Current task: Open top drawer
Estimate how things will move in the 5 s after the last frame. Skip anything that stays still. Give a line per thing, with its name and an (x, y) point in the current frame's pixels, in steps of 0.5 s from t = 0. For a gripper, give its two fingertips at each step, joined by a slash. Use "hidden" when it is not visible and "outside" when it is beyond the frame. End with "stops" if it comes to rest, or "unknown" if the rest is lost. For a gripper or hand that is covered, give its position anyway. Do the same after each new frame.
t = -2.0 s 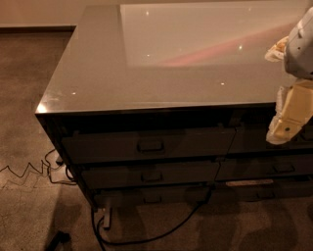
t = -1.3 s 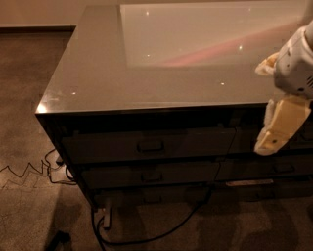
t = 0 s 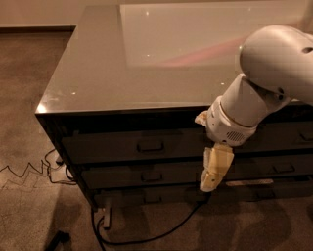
robot gripper with yellow fingers: (196, 121)/(203, 189) (186, 119)/(195, 186) (166, 120)/(178, 182) (155, 122)/(167, 179) (156, 122)/(165, 175) (156, 123)/(163, 173) (155, 126)/(161, 174) (158, 129)/(162, 169) (160, 132)/(163, 165) (162, 138)/(164, 159) (163, 142)/(165, 153)

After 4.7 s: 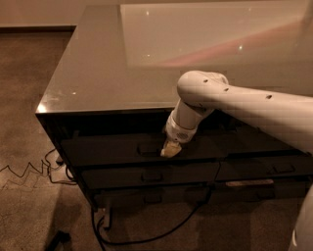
gray drawer with metal handle: (149, 142) (149, 147) (149, 151) (149, 153) (149, 151) (149, 149) (149, 149) (149, 153) (149, 159) (150, 161) (150, 163)
green chip bag: hidden (151, 117) (151, 120) (151, 122) (151, 119) (151, 117) (151, 118) (150, 123) (150, 130) (151, 133) (151, 135)
robot gripper with yellow fingers: (163, 141)/(164, 155) (163, 142)/(165, 152) (164, 144)/(166, 155) (164, 145)/(166, 162) (164, 140)/(167, 169) (165, 135)/(168, 177) (168, 139)/(170, 183) (172, 152)/(174, 185) (173, 163)/(175, 183) (174, 167)/(176, 181) (176, 170)/(178, 185)

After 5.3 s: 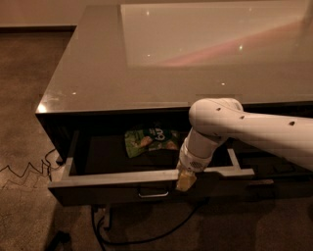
gray drawer with metal handle: (151, 165) (151, 169) (151, 170) stops
green chip bag: (152, 138) (152, 143) (152, 144) (152, 144) (152, 144) (152, 144) (152, 144) (152, 144) (152, 144) stops
robot gripper with yellow fingers: (177, 173)/(179, 189) (179, 171)/(181, 199) (179, 161)/(181, 208) (169, 143)/(173, 194) (165, 138)/(172, 191) (164, 139)/(175, 192) (164, 141)/(179, 193) (165, 144)/(181, 197) (167, 148)/(184, 201) (169, 152)/(187, 205) (172, 155)/(192, 212)

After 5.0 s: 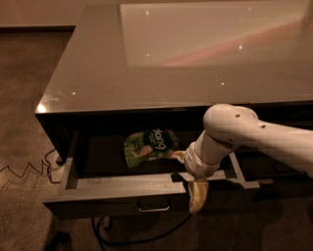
gray drawer with metal handle: (152, 172) (152, 172) (152, 173) (152, 174) (153, 180) stops
green chip bag: (152, 147) (152, 147) (152, 148) (152, 149) (153, 156) (153, 157) (153, 157) (153, 156) stops
robot gripper with yellow fingers: (172, 155)/(192, 212) (175, 161)/(195, 222) (176, 173)/(192, 223) (178, 182)/(187, 211) (180, 194)/(187, 215) (180, 195)/(187, 217) (180, 195)/(187, 217) (180, 190)/(189, 221) (179, 175)/(197, 232) (181, 168)/(206, 238) (182, 162)/(208, 232)

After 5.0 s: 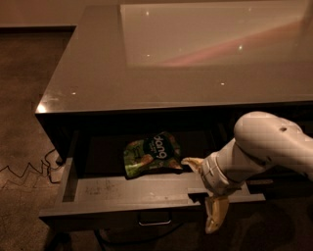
gray drawer with metal handle: (153, 178) (153, 178) (153, 178) (153, 178) (153, 178) (153, 179) (153, 179) (153, 182) (153, 184) (153, 187) (154, 189)
green chip bag: (152, 154) (152, 154) (152, 154) (152, 154) (152, 154) (152, 155) (153, 156) (153, 159) (153, 161) (153, 164) (154, 167)
robot gripper with yellow fingers: (182, 162)/(208, 232) (185, 150)/(210, 218) (185, 149)/(204, 200) (181, 166)/(189, 184) (178, 178)/(181, 182) (180, 186)/(184, 190) (184, 191)/(187, 194) (187, 196)/(190, 199) (189, 200)/(192, 202) (190, 204)/(192, 207) (191, 206)/(193, 210)

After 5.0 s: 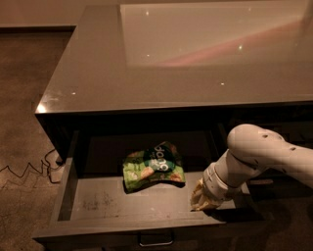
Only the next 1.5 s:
gray drawer with metal handle: (154, 189) (154, 194) (155, 199) (156, 202)
green chip bag: (154, 167) (154, 174) (155, 182) (155, 187)
robot gripper with yellow fingers: (191, 206)/(193, 210) (190, 195)/(199, 220) (189, 183)/(204, 230) (188, 175)/(208, 237)

